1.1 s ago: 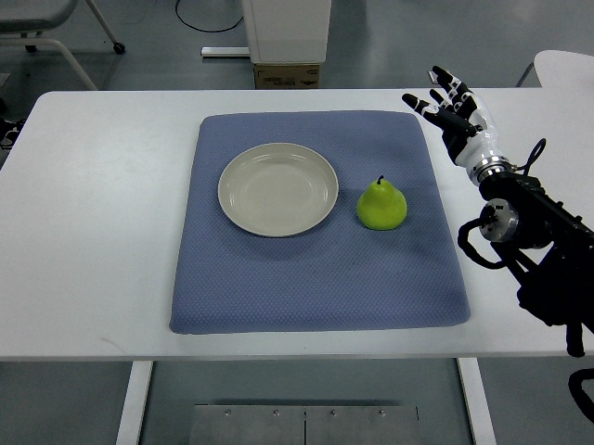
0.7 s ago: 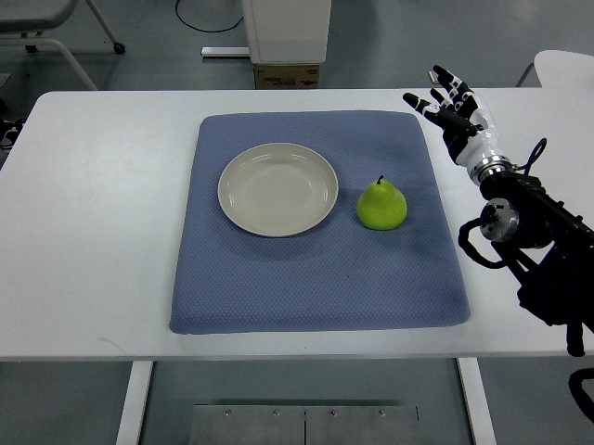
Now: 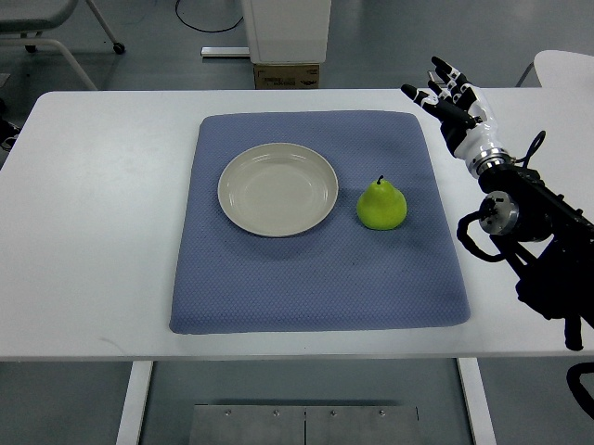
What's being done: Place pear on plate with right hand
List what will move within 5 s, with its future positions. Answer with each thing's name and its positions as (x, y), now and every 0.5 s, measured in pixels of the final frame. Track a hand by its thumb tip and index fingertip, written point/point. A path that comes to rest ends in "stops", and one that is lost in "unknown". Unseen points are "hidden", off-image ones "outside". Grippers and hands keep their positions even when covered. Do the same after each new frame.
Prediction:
green pear: (381, 206) (381, 206) (381, 206) (381, 206) (381, 206) (381, 206) (381, 206) (381, 205) (380, 200) (369, 183) (327, 154)
right robot hand: (402, 87)/(432, 57) (402, 90)/(432, 60) (408, 89)/(438, 58) (414, 106)/(436, 56) (379, 159)/(381, 89) (369, 196)/(364, 128) (364, 223)/(355, 158) (365, 233)/(355, 171) (371, 228)/(368, 173) (360, 212)/(370, 161) (317, 186)/(328, 130)

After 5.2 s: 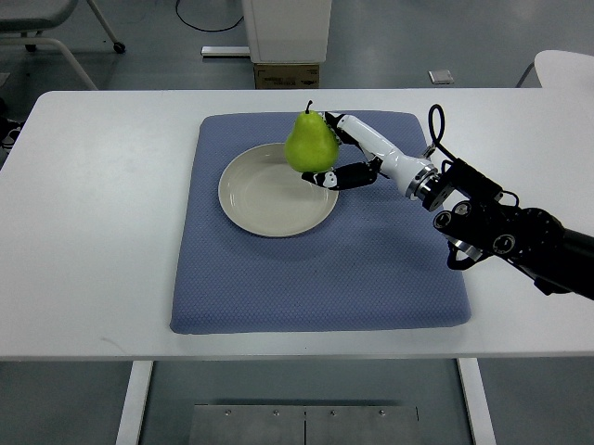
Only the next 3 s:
green pear: (311, 144) (282, 150) (291, 161) (293, 171) (298, 180) (303, 189) (307, 196)
right robot hand: (302, 176)/(313, 119) (273, 182)/(284, 125) (281, 191)/(293, 137) (287, 195)/(298, 140) (307, 178)/(318, 121) (327, 161)/(337, 102) (343, 148)/(352, 87)

